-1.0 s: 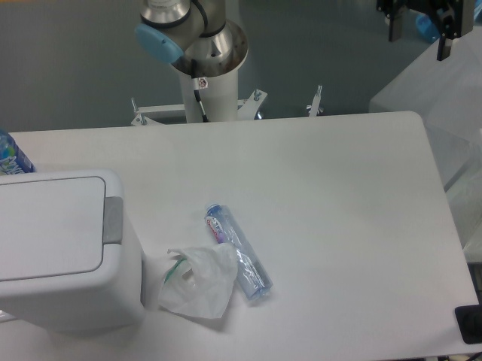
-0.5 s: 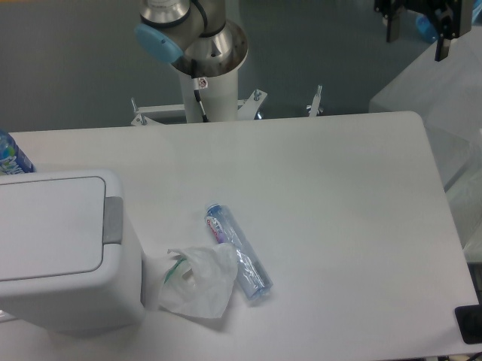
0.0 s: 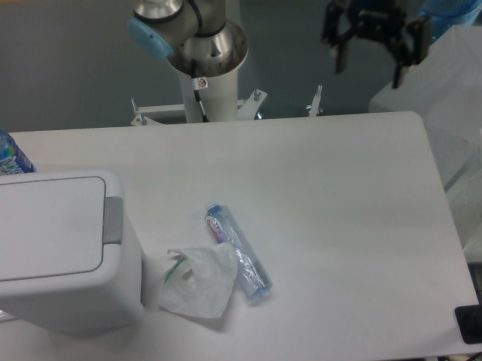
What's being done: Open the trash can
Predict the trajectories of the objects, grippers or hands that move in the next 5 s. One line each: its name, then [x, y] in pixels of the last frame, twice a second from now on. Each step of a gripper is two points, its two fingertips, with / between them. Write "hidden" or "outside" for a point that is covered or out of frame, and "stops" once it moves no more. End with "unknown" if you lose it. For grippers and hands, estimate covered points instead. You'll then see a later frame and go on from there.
gripper: [397, 84]/[343, 71] [327, 124]/[266, 113] [274, 169]/[214, 159] [244, 195]/[185, 187] [206, 217]/[147, 207] [195, 224]/[136, 213] [190, 226]/[131, 217] [182, 231]/[124, 221] [182, 233]/[124, 223] stops

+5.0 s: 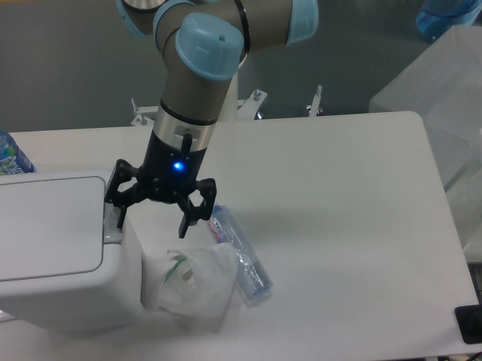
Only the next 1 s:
gripper: [180, 234]/[123, 225] [181, 235]/[124, 226] [188, 244]/[124, 232]

